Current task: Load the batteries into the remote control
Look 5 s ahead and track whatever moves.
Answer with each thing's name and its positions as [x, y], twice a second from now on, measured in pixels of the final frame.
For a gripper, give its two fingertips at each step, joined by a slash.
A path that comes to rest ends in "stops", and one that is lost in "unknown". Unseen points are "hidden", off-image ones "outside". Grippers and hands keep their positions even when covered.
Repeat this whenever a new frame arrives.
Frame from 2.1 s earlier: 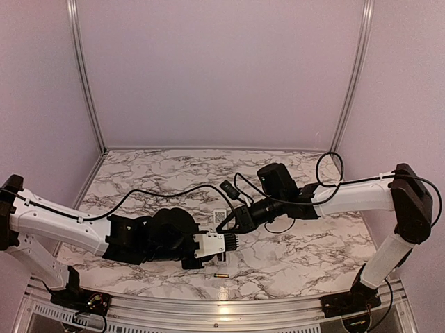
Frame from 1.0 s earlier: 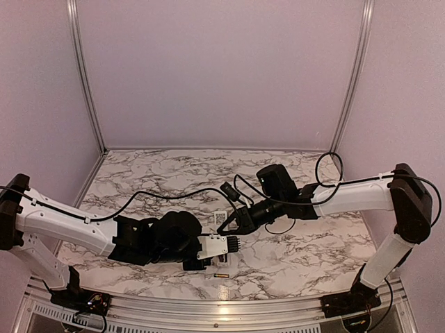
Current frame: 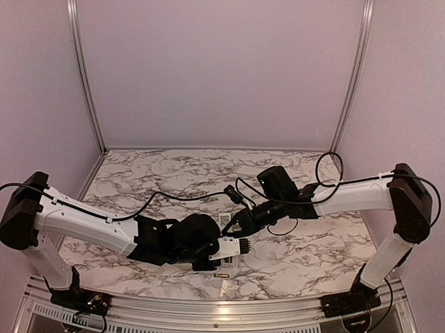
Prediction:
white remote control: [226, 240] [228, 241] [224, 231] [226, 221] [228, 215] [227, 215] [227, 215] [227, 213] [227, 210] stops
black battery: [226, 256] hidden [220, 243] [223, 237] [224, 232] [223, 232] [223, 232] [222, 230] [222, 227] stops
robot's left gripper: [224, 248]/[224, 251] [224, 249]/[224, 251] [214, 265]/[214, 268] [198, 223]/[207, 249] [187, 201]/[205, 222] [212, 221]/[223, 234] [216, 225]/[223, 233] [218, 226]/[224, 232] [219, 222]/[223, 227] [217, 220]/[224, 226] [214, 217]/[222, 223]
robot's right gripper: [222, 233]/[224, 232] [224, 234]/[226, 233] [218, 222]/[219, 222] [225, 212]/[226, 212] [226, 206]/[227, 205] [224, 209]/[224, 208] [224, 209]/[224, 208] [224, 208]/[224, 207] [224, 203]/[224, 202] stops

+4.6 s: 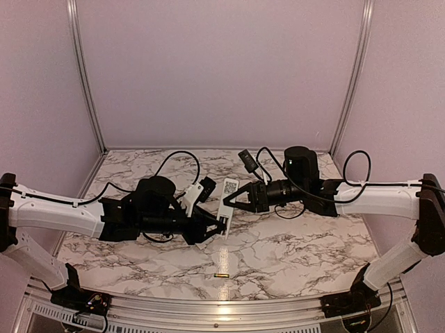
white remote control: [227, 208] [227, 208] [233, 209] [255, 210] [266, 214] [267, 216] [267, 217] [260, 218] [250, 217] [246, 218] [244, 219]
gold and black battery: [221, 275] [221, 275] [221, 275] [221, 275] [221, 275] [221, 275] [221, 277] [225, 258] [232, 233] [235, 228] [235, 230]
black battery: [222, 225] [221, 224] [228, 225] [250, 224] [260, 227] [261, 230] [261, 231] [253, 231] [244, 231] [239, 231] [238, 232]
robot's left gripper: [217, 220]/[223, 226] [212, 215]/[222, 223] [202, 201]/[215, 214] [209, 240]/[215, 252] [222, 263]/[224, 273] [217, 270]/[218, 277] [219, 276]/[219, 279] [218, 264]/[219, 266] [229, 234]/[231, 235] [228, 235]/[230, 236] [228, 240]/[230, 241]
robot's right gripper: [224, 202]/[225, 201] [224, 201]/[225, 200] [231, 201]/[232, 200] [254, 202]/[255, 202] [266, 206]/[267, 206] [267, 209]/[268, 210] [266, 210]/[268, 210] [262, 211]/[263, 211] [249, 209]/[250, 210] [245, 210]/[246, 211] [244, 211]/[245, 213]

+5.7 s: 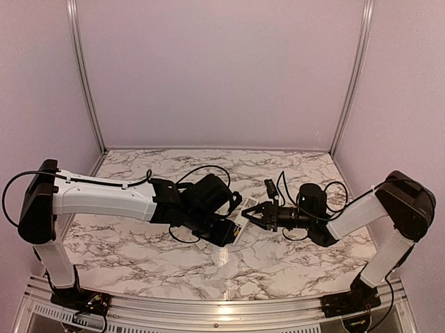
white remote control: [242, 221] [241, 222] [241, 222] [239, 226] [237, 229] [234, 231] stops
gold and black battery: [235, 232] [234, 233] [233, 234] [232, 239] [232, 243] [231, 247] [230, 248] [229, 248] hidden hidden hidden
black battery: [236, 234] [235, 235] [234, 236] [235, 240] [231, 243] [228, 246] [227, 248] [227, 248] hidden hidden hidden
robot's left gripper: [230, 238]/[232, 239] [228, 236]/[234, 238] [221, 231]/[229, 234] [200, 209]/[211, 223] [215, 238]/[217, 258] [223, 239]/[225, 260] [226, 240]/[228, 261] [227, 243]/[228, 257] [228, 247]/[228, 255] [232, 250]/[232, 254] [235, 250]/[235, 253]
robot's right gripper: [242, 213]/[243, 215] [242, 213]/[243, 215] [241, 213]/[242, 215] [240, 218]/[241, 220] [237, 220]/[237, 222] [233, 223]/[233, 226] stops

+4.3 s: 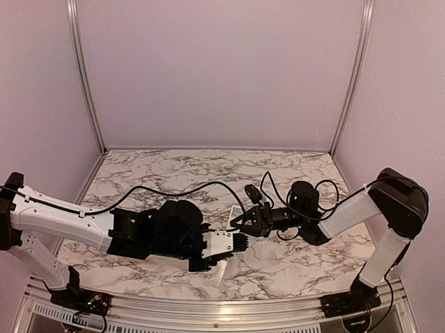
robot's left gripper: [231, 249]/[231, 254] [234, 251]/[234, 253] [233, 246]/[234, 254] [229, 237]/[229, 248] [226, 255]/[226, 262] [225, 254]/[224, 260] [224, 250]/[224, 258] [226, 252]/[226, 259] [226, 255]/[226, 260] [228, 256]/[228, 259] [232, 256]/[232, 259]

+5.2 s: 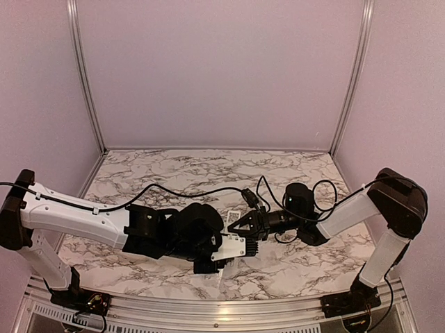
white remote control: [230, 238] [229, 230] [229, 223] [231, 220] [231, 220] [232, 219] [235, 217] [238, 215] [239, 216] [239, 217] [235, 221]
robot's left gripper: [231, 253]/[231, 258] [216, 214]/[224, 243] [201, 221]/[218, 241] [220, 228]/[231, 236] [219, 228]/[231, 236] [223, 229]/[231, 235] [211, 217]/[228, 228] [223, 212]/[244, 224] [231, 217]/[245, 224] [231, 219]/[241, 225] [226, 224]/[234, 234]
robot's right gripper: [228, 229]/[229, 231] [227, 227]/[227, 229] [228, 212]/[228, 213] [229, 212]/[229, 213] [229, 212]/[229, 213] [229, 211]/[230, 212] [236, 205]/[236, 206] [237, 206]/[238, 207] [239, 207]/[240, 208] [241, 205]/[243, 207] [242, 209]/[244, 211]

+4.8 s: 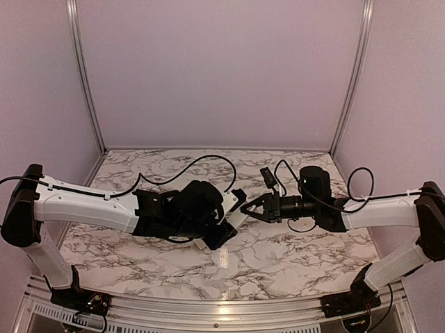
white remote control: [235, 220] [236, 222] [249, 219] [255, 218] [258, 218] [259, 219] [259, 219] [259, 220] [260, 223] [260, 221] [263, 218]
gold and black battery: hidden hidden [238, 228] [244, 227] [247, 228] [248, 228] [248, 228] [248, 229] [249, 231] [249, 230] [252, 226]
black battery: hidden hidden [236, 226] [242, 224] [245, 225] [245, 226] [245, 226] [246, 227] [247, 229] [247, 227] [251, 224]
white battery cover: [198, 241] [198, 241] [198, 241] [198, 241] [198, 241] [198, 241] [198, 242] hidden [202, 237] [210, 232] [223, 216]
robot's left gripper: [226, 224]/[235, 233] [220, 220]/[233, 241] [193, 211]/[195, 239] [200, 213]/[197, 235] [200, 225]/[196, 244] [196, 233]/[192, 251] [195, 241]/[193, 256] [193, 251]/[193, 263] [195, 252]/[195, 259] [206, 240]/[208, 246] [202, 214]/[213, 229]
robot's right gripper: [242, 209]/[244, 211] [242, 212]/[243, 213] [261, 206]/[262, 207] [266, 207]/[266, 208] [269, 205]/[270, 207] [270, 206]/[271, 208] [270, 207]/[271, 208] [270, 207]/[271, 209] [271, 210]/[272, 211] [269, 210]/[270, 212] [274, 208]/[275, 210]

